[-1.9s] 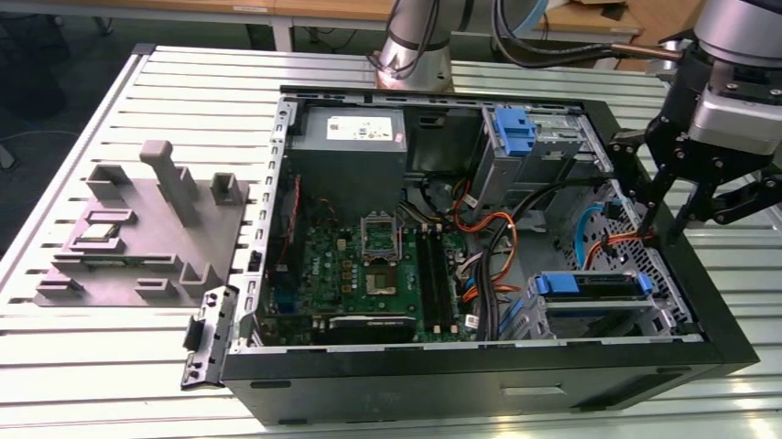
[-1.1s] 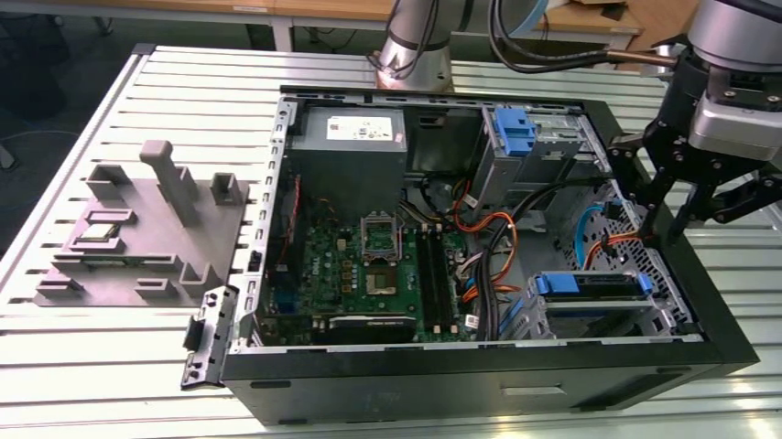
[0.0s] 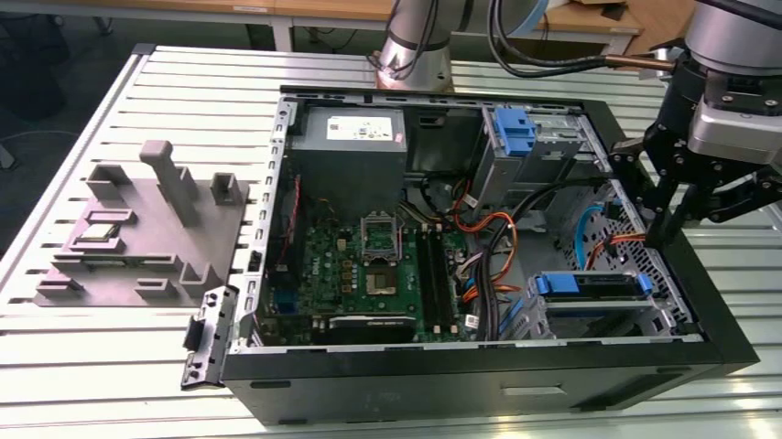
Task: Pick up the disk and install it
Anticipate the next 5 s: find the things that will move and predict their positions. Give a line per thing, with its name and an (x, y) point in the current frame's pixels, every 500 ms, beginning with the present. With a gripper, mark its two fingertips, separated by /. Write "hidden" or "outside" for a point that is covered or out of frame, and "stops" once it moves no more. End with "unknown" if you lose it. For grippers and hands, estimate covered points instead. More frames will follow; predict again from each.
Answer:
gripper: (654, 236)/(670, 241) (657, 237)/(666, 239) (654, 235)/(662, 237) (648, 235)/(657, 238) (647, 238)/(655, 241) (644, 241)/(652, 244) stops

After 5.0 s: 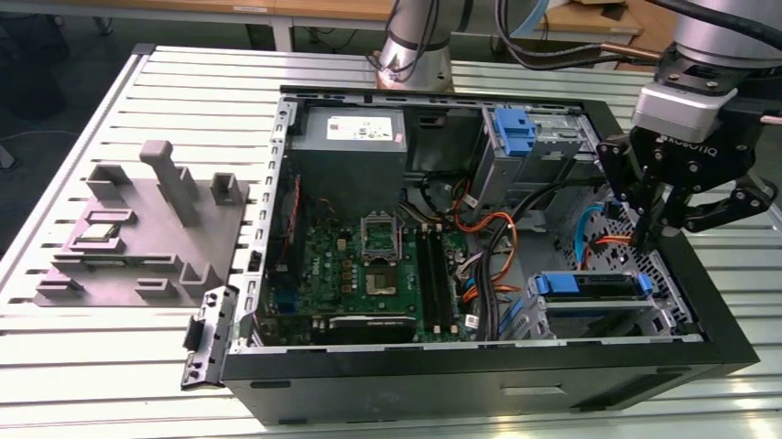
gripper: (641, 244)/(648, 248) (638, 245)/(646, 249) (635, 247)/(642, 251) (632, 248)/(639, 252) (629, 249)/(635, 253) (625, 250)/(631, 254) stops

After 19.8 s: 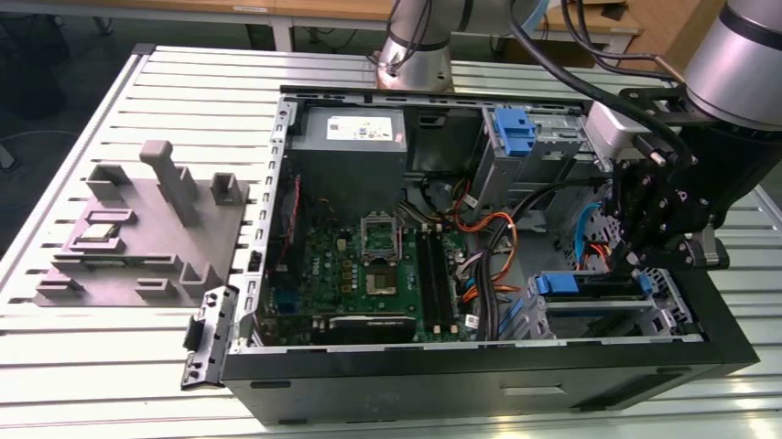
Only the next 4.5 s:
gripper: (620, 268)/(620, 268) (620, 268)/(620, 268) (620, 268)/(620, 268) (617, 267)/(617, 268) (612, 268)/(612, 268) (614, 264)/(614, 264) (620, 259)/(620, 259) (621, 254)/(622, 255) (620, 249)/(620, 250) (620, 248)/(620, 248)

